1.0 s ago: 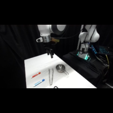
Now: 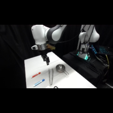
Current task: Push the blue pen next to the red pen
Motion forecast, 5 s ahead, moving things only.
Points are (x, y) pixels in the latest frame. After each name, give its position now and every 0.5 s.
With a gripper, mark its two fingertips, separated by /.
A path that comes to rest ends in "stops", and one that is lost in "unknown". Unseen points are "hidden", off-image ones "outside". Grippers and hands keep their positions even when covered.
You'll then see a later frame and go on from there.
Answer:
blue marker pen: (39, 83) (39, 83) (39, 83) (39, 83) (39, 83) (39, 83) (39, 82) (38, 80) (37, 79) (37, 77) (36, 76)
robot gripper: (44, 61)/(48, 65) (41, 66)/(45, 71) (39, 72)/(43, 77) (40, 79)/(43, 83) (41, 85)/(43, 87) (43, 88)/(44, 90) (43, 89)/(44, 90) (42, 87)/(43, 88) (40, 84)/(41, 85) (40, 81)/(40, 82) (39, 76)/(40, 77)

